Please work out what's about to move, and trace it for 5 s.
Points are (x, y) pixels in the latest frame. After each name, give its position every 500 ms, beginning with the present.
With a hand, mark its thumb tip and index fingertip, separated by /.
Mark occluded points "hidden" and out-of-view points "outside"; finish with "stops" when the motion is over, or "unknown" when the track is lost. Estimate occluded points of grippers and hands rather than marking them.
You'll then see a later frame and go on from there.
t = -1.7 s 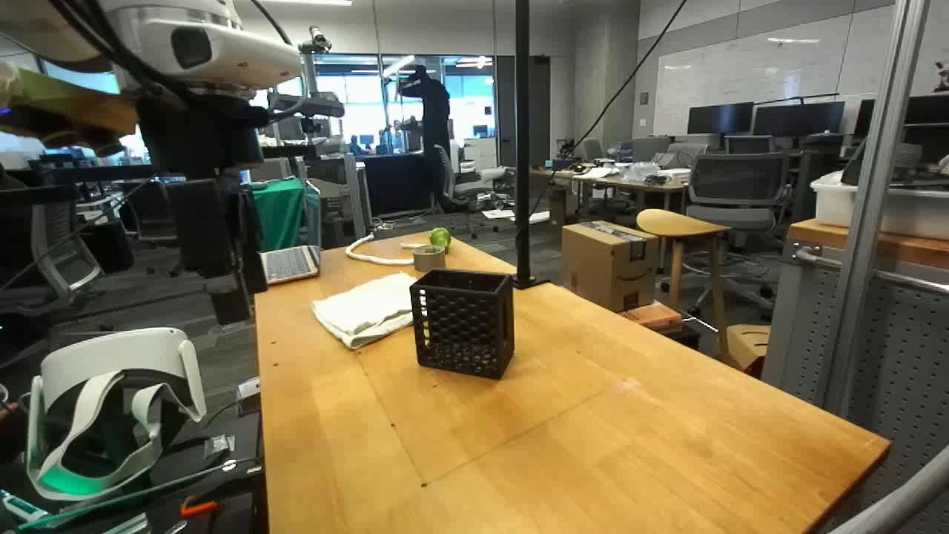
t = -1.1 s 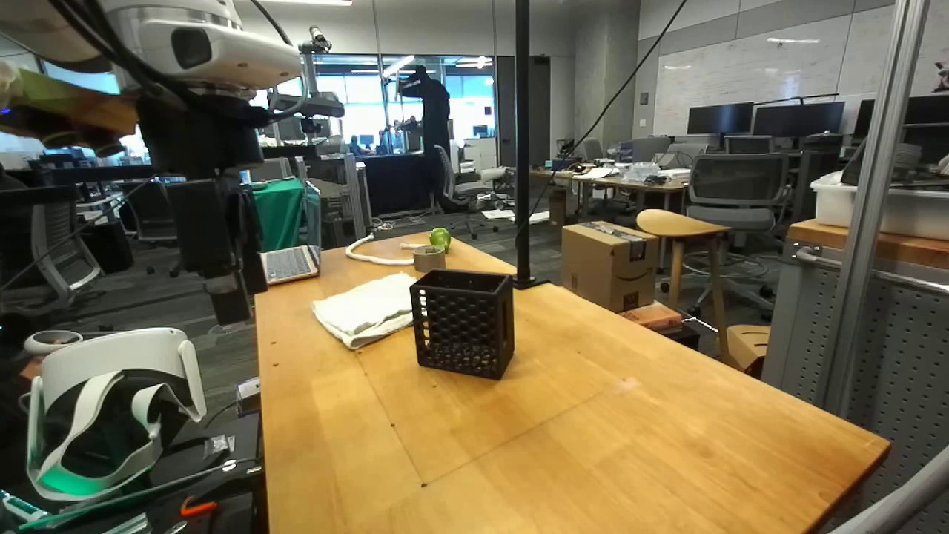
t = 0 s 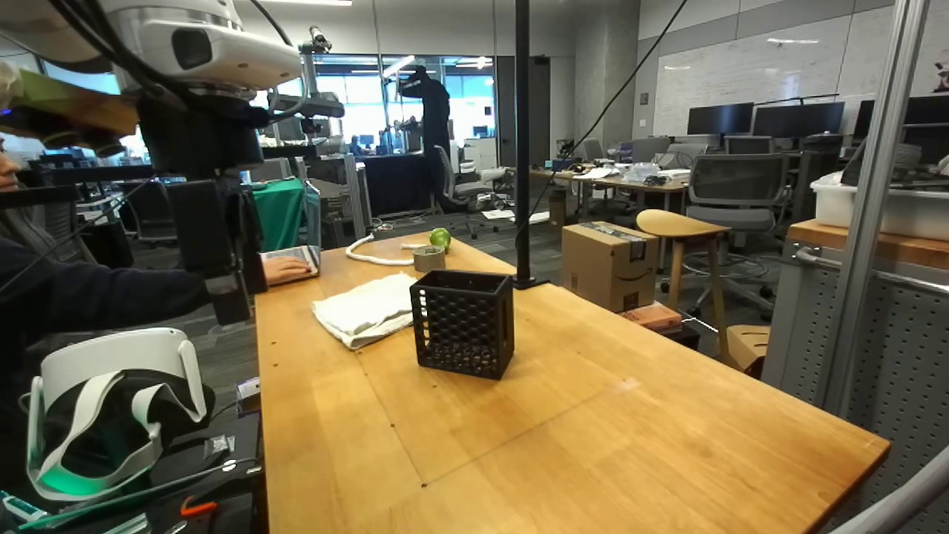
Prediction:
human hand: (288, 264)/(307, 264) (289, 265)/(308, 265) (289, 266)/(308, 266) (247, 272)/(265, 268) outside outside outside outside outside outside outside

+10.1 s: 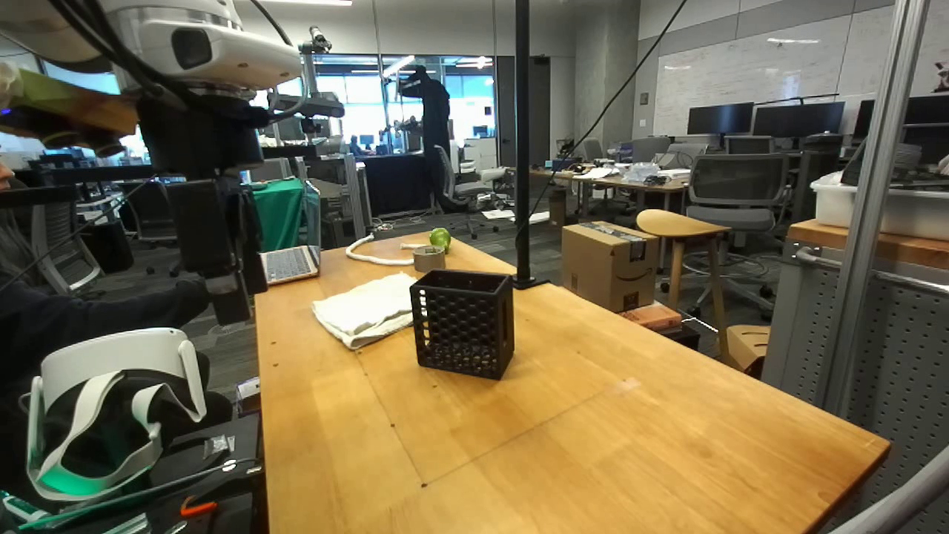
human hand: outside outside outside outside (286, 266)/(307, 266) (263, 267)/(279, 261) (252, 269)/(267, 263) (252, 271)/(267, 267) stops

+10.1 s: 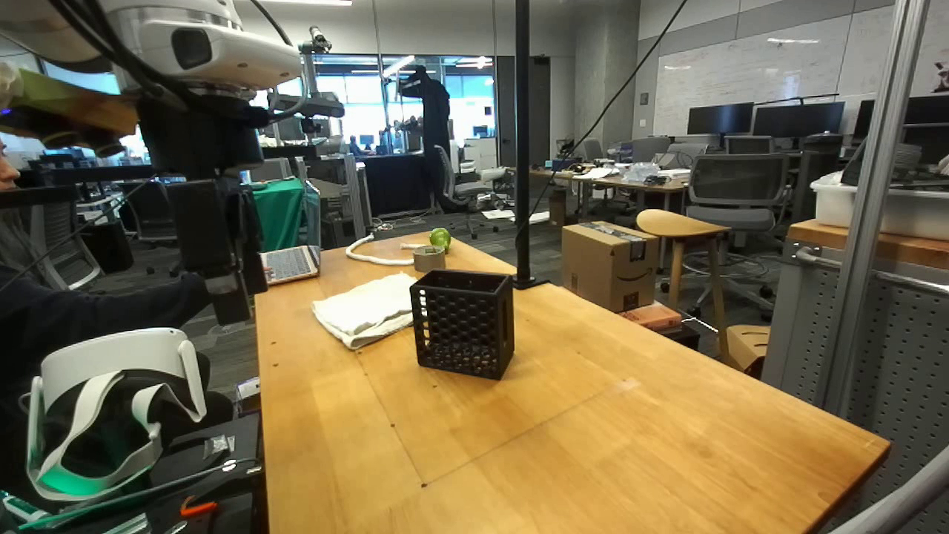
human hand: (255, 273)/(271, 270) (255, 273)/(271, 270) (255, 273)/(271, 270) (255, 273)/(271, 270) (255, 273)/(271, 270) (255, 273)/(271, 270) (255, 273)/(271, 270) (255, 273)/(271, 270) (258, 272)/(275, 270) (268, 270)/(287, 269) (279, 268)/(299, 268)

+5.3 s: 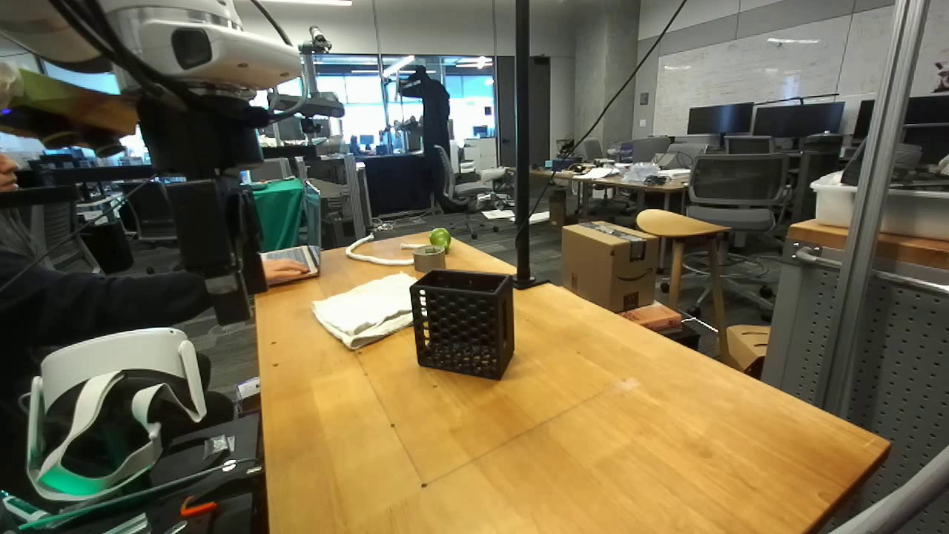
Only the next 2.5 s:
white VR controller: hidden hidden hidden (88, 339) (49, 372) (18, 399)
human hand: (286, 267)/(307, 267) (274, 262)/(290, 257) (239, 269)/(253, 262) (75, 344)/(93, 350) (38, 378)/(58, 388) (9, 406)/(30, 418)

